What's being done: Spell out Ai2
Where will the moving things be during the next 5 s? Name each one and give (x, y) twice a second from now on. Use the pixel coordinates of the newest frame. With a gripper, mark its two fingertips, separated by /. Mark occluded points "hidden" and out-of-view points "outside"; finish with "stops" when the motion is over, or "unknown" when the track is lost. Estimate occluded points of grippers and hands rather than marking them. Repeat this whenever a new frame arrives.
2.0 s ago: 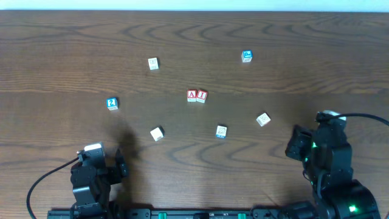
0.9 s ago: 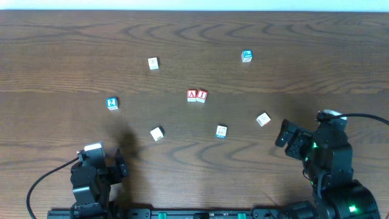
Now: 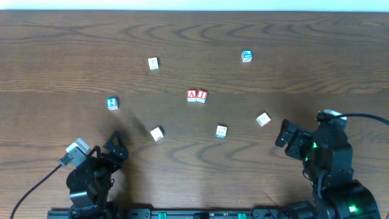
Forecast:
robot's left gripper: (96, 144)/(116, 131) (81, 136)/(103, 119) (74, 103)/(99, 87) (95, 100)/(123, 93) (98, 110)/(126, 104) (103, 108)/(126, 103) (101, 107)/(118, 103) (107, 105)/(119, 101) (109, 104)/(117, 102) (110, 104)/(117, 102) (113, 64)/(121, 63)

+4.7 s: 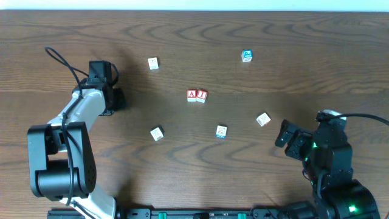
robot's left gripper: (109, 104)/(116, 102) (152, 51)/(160, 51) (208, 75)/(214, 79) (213, 89)/(219, 93) (214, 92)/(220, 96) (214, 96)/(219, 100) (212, 95)/(217, 99) (210, 93)/(215, 97) (209, 93)/(215, 97) stops

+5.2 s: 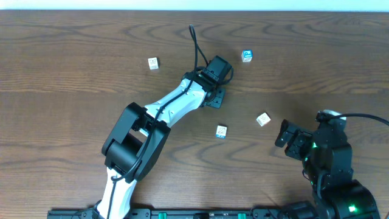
robot's left gripper: (206, 95)/(217, 99) (207, 90)/(219, 94) (218, 80)/(219, 80) (229, 96)/(230, 96) (228, 99)/(228, 99) (222, 95)/(222, 95) (220, 93)/(220, 94) (217, 92)/(218, 92) (217, 95)/(217, 96) stops

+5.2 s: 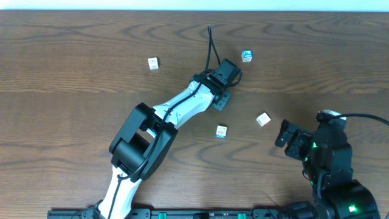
robot's left gripper: (215, 95)/(215, 96) (214, 94)/(215, 94) (213, 84)/(213, 85) (175, 65)/(175, 65) (178, 80)/(178, 80) (181, 89)/(181, 89) (181, 94)/(181, 94) (185, 96)/(185, 96) (168, 84)/(176, 85) (105, 40)/(144, 41) (62, 101)/(106, 101)

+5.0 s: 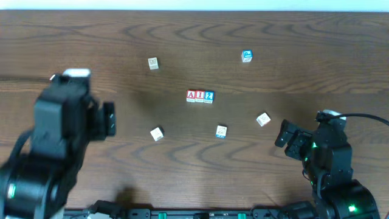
robot's left gripper: (59, 105)/(103, 105) (77, 139)/(111, 134) (88, 143)/(119, 138) (83, 142)/(114, 136) stops
robot's right gripper: (284, 121)/(317, 132) (284, 121)/(317, 133) (284, 121)/(317, 133) (284, 121)/(317, 133) (284, 121)/(317, 133) (284, 123)/(318, 134) (286, 143)/(319, 152) (278, 150)/(308, 157) stops

